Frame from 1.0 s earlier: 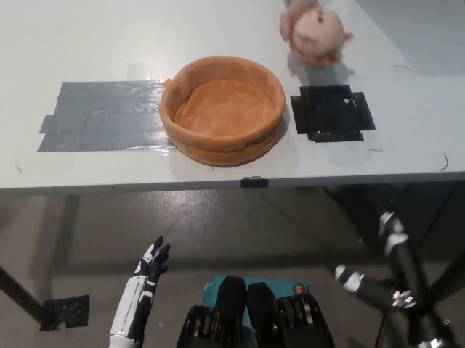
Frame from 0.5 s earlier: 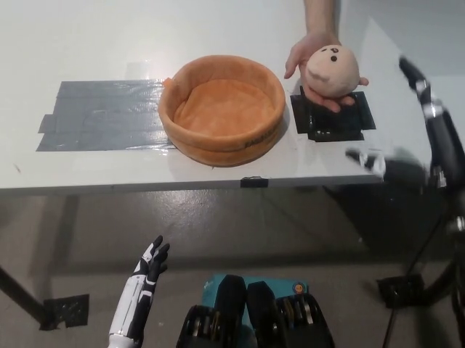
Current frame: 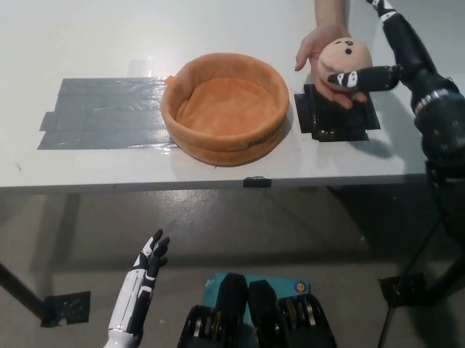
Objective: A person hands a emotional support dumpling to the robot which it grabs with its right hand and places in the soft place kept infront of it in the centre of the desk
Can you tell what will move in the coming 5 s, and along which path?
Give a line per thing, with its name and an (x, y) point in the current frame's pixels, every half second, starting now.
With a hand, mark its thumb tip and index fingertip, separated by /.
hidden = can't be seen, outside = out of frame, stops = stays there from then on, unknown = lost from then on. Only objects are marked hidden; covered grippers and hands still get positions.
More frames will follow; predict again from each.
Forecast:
pink plush dumpling: (344, 65) (345, 62) (348, 59) (348, 50) (344, 28) (312, 16) (253, 40) (227, 67) (208, 97) (196, 108) (197, 107)
left robot hand: (156, 255)/(161, 230) (156, 254)/(161, 227) (157, 249)/(162, 221) (158, 246)/(163, 218) (159, 246)/(164, 218) (161, 243)/(166, 216) (164, 239)/(169, 211) (168, 236)/(173, 207) (173, 231)/(177, 202) stops
right robot hand: (328, 78)/(357, 0) (318, 83)/(343, 4) (324, 83)/(344, 15) (330, 46)/(346, 18) (328, 20)/(353, 1) (297, 9)/(317, 2) (234, 30)/(245, 8) (209, 64)/(221, 26) (196, 76)/(213, 17) (217, 37)/(250, 1) (267, 89)/(305, 27)
human hand: (296, 70)/(350, 107) (297, 69)/(350, 109) (300, 65)/(353, 105) (299, 57)/(336, 93) (303, 41)/(329, 75) (308, 29)/(320, 59) outside outside outside outside outside

